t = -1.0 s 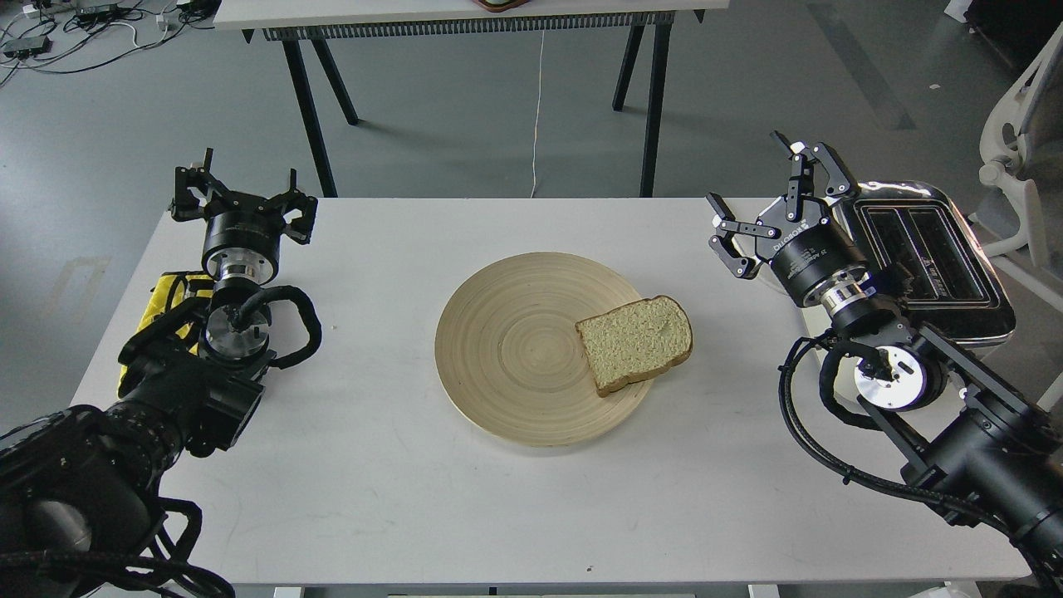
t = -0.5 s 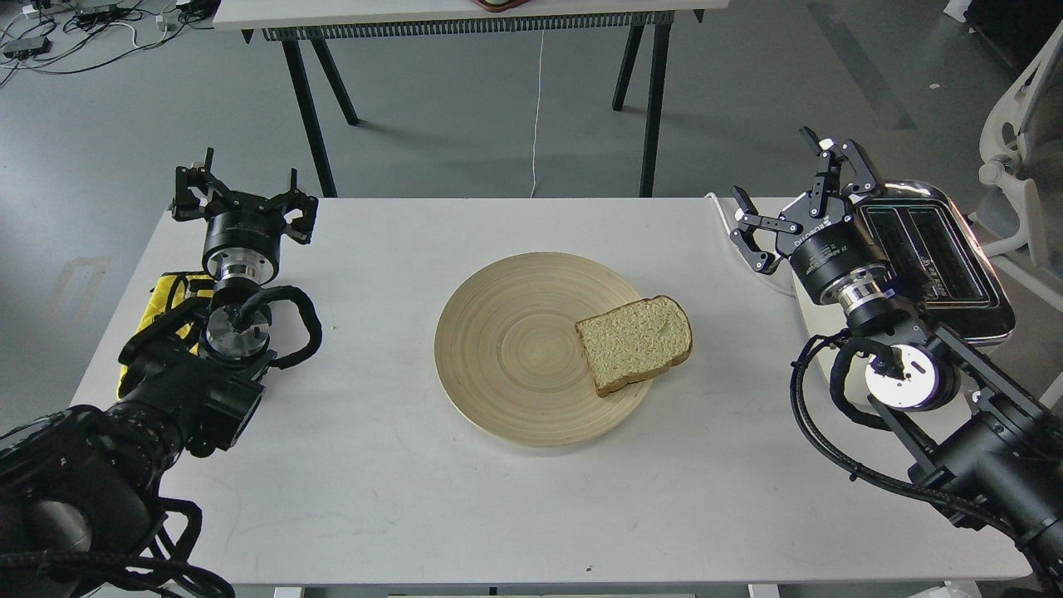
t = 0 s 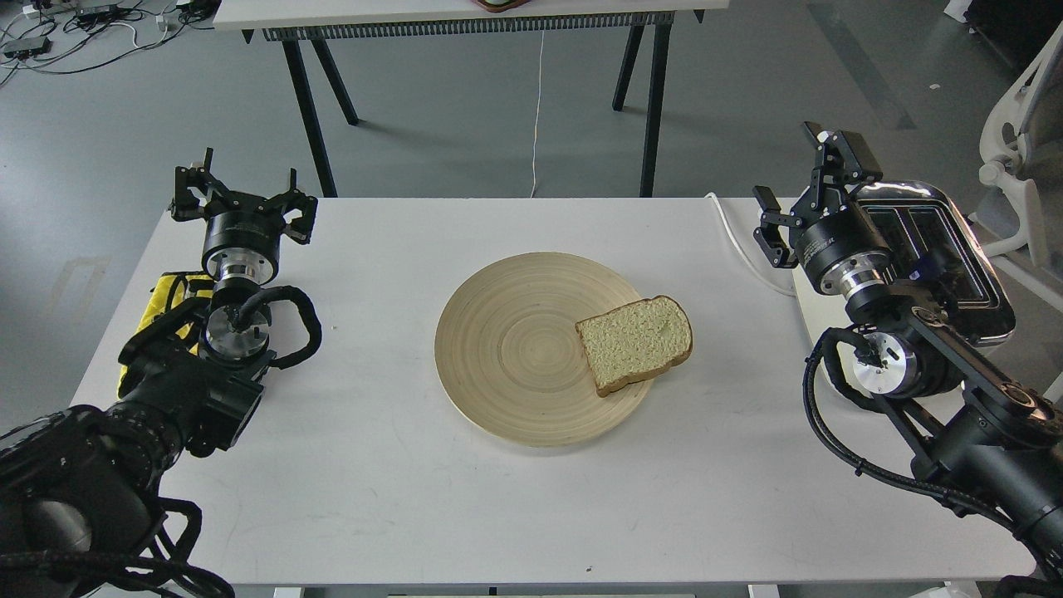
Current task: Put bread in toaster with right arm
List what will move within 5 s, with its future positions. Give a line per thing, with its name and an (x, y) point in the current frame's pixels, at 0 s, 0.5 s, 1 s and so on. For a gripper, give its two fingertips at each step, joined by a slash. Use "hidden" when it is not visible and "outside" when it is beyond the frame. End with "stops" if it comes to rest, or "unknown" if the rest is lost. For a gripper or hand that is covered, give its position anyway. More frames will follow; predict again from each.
slice of bread: (635, 344) (635, 344) (635, 344) (634, 344) (633, 344) (665, 299) (705, 243) (755, 187) (950, 134) (996, 164) (958, 212)
robot's right gripper: (801, 125)/(758, 184) (770, 174)/(767, 225) (715, 270)/(733, 311) (670, 306)/(690, 342) (668, 318)/(679, 336) (670, 320)/(674, 327) (686, 293)/(688, 298) (822, 141)/(823, 147) outside (1049, 141)/(1055, 144) (991, 189)/(997, 191)

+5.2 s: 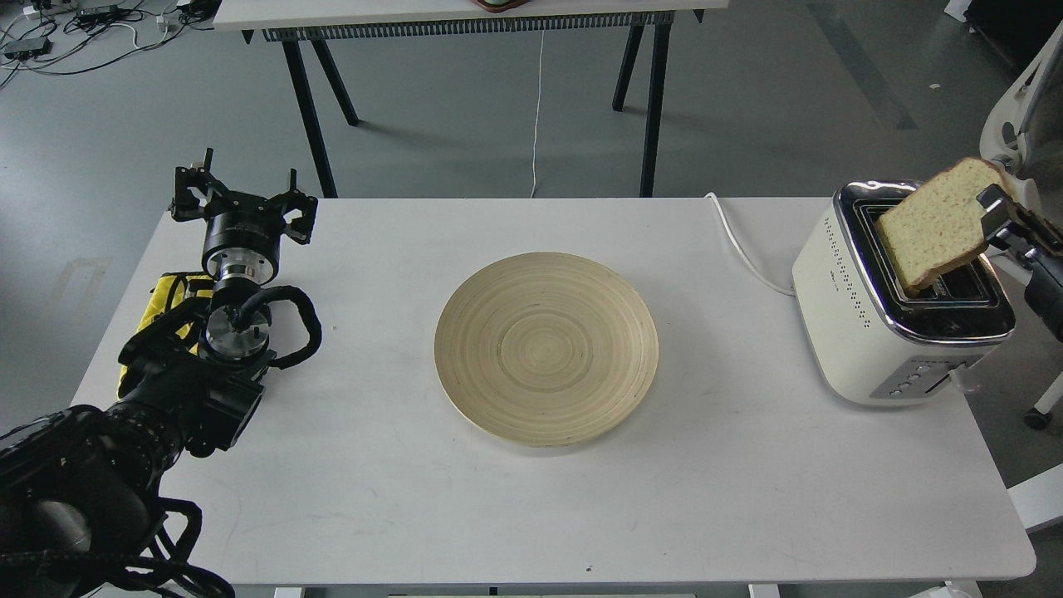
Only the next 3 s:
slice of bread: (943, 224) (923, 234) (909, 248) stops
robot's right gripper: (986, 193)/(991, 195) (908, 228)/(929, 237) (885, 216)/(932, 239) (932, 124)/(966, 162) (865, 88)/(859, 149) (793, 133)/(751, 195) (795, 143)/(730, 195)

